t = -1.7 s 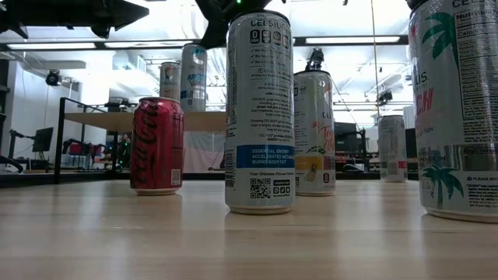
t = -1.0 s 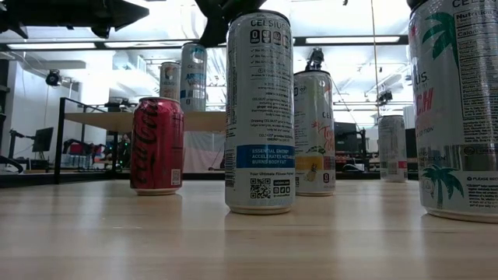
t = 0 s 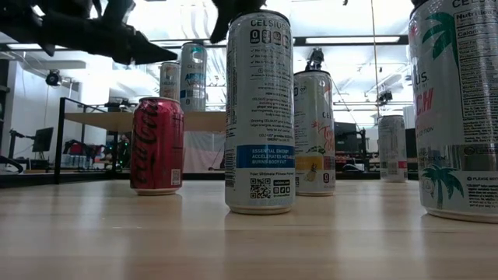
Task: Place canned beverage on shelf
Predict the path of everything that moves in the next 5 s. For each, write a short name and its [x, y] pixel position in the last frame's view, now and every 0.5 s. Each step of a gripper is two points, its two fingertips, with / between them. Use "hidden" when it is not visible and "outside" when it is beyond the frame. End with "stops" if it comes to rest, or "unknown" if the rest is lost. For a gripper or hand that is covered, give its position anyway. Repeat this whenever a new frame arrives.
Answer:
blue and white Celsius Arctic can: [194, 79] [194, 79] [194, 79] [195, 79] [195, 80] [195, 80] [197, 82] [200, 84] [201, 86] [203, 87] [205, 89]
robot's left gripper: [177, 57]/[177, 57] [184, 70]/[184, 70] [182, 73]/[182, 73] [173, 67]/[173, 67] [153, 31]/[153, 31] [140, 22]/[140, 22] stops
robot's right gripper: [212, 41]/[212, 41] [211, 58]/[211, 58] [210, 58]/[210, 59] [216, 51]/[216, 51] [189, 57]/[189, 57] [187, 61]/[187, 61] [193, 69]/[193, 69] [198, 75]/[198, 75] [199, 74]/[199, 74] [201, 73]/[201, 73] [203, 74]/[203, 74]

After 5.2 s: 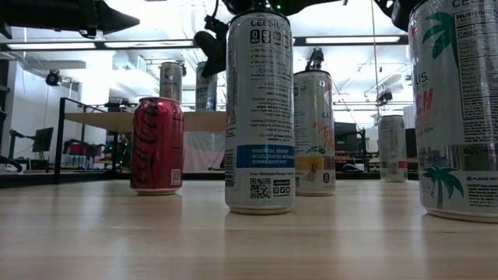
white Celsius can with palm trees: [467, 105] [467, 105] [467, 105] [467, 105] [467, 105] [467, 105] [467, 105] [447, 85] [414, 53] [381, 20] [288, 3]
robot's left gripper: [139, 23]/[139, 23] [141, 25]/[141, 25] [144, 22]/[144, 22] outside outside outside outside outside outside outside outside
robot's right gripper: [204, 74]/[204, 74] [209, 46]/[209, 46] [254, 6]/[254, 6] outside outside [441, 21]/[441, 21] outside/[444, 8] [433, 0]/[471, 32] [461, 57]/[481, 68] outside outside

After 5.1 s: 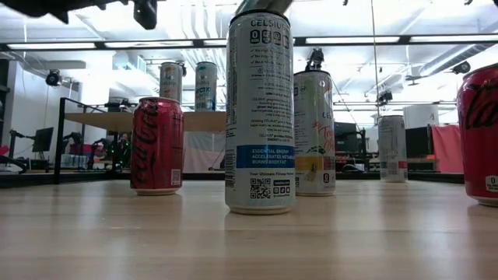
white Celsius can with palm trees: [269, 0] [245, 28] [239, 26] [231, 22] [226, 27] [200, 40] [158, 53] [135, 65] [124, 74] [118, 77] [116, 77]
robot's left gripper: outside [192, 2]/outside [219, 26]/[216, 15] [231, 32]/[233, 22] [230, 32]/[234, 28] [205, 45]/[211, 40] [150, 60]/[162, 56] [133, 70]/[146, 67] [120, 77]/[136, 75] [116, 84]/[133, 81] [112, 86]/[133, 83]
robot's right gripper: outside [258, 13]/[265, 23] [254, 13]/[261, 24] [243, 8]/[253, 20] [241, 8]/[250, 20] outside/[253, 11] outside outside/[249, 0] stops

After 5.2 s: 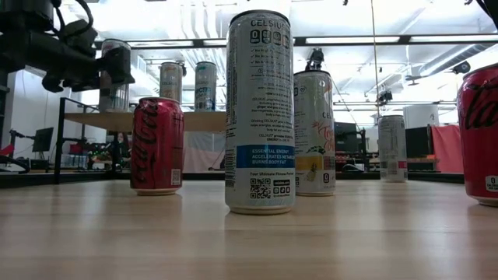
robot's left gripper: [113, 84]/[134, 81] [111, 78]/[133, 74] [110, 69]/[132, 66] [110, 57]/[132, 54] [110, 31]/[131, 26] [128, 22]/[135, 13] [100, 52]/[100, 52] [101, 49]/[101, 49] [103, 53]/[103, 53] [107, 57]/[107, 57] [110, 62]/[110, 62]

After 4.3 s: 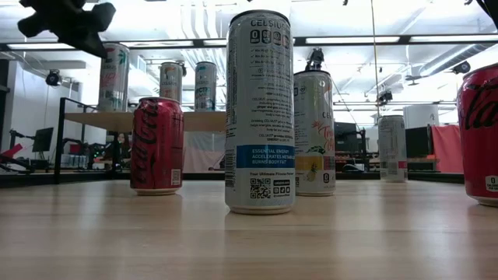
white Celsius can with palm trees: [114, 79] [115, 79] [116, 80] [117, 81] [117, 81] [118, 83] stops
robot's left gripper: [105, 56]/[105, 56] [107, 57]/[107, 57] [134, 43]/[134, 43] [123, 53]/[123, 53] [118, 63]/[118, 63] [128, 55]/[128, 55] [124, 40]/[124, 40] [124, 54]/[124, 54] [125, 54]/[125, 54] [121, 45]/[121, 45] [113, 71]/[113, 71]

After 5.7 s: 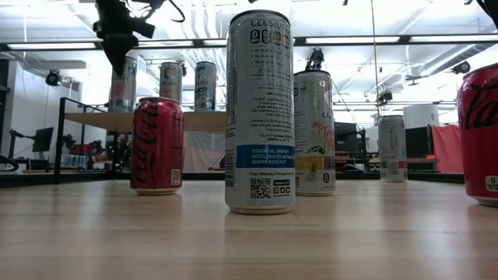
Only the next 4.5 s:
robot's left gripper: [118, 75]/[118, 75] [128, 74]/[128, 74] [115, 69]/[115, 69] [112, 73]/[112, 73] [114, 63]/[114, 63] [122, 76]/[122, 76] [136, 83]/[136, 83] [133, 85]/[133, 85] [129, 81]/[129, 81] [143, 48]/[143, 48]
robot's right gripper: outside/[251, 3] outside/[251, 3] outside/[251, 3] outside/[251, 3] outside/[251, 9] [244, 5]/[252, 19] stops

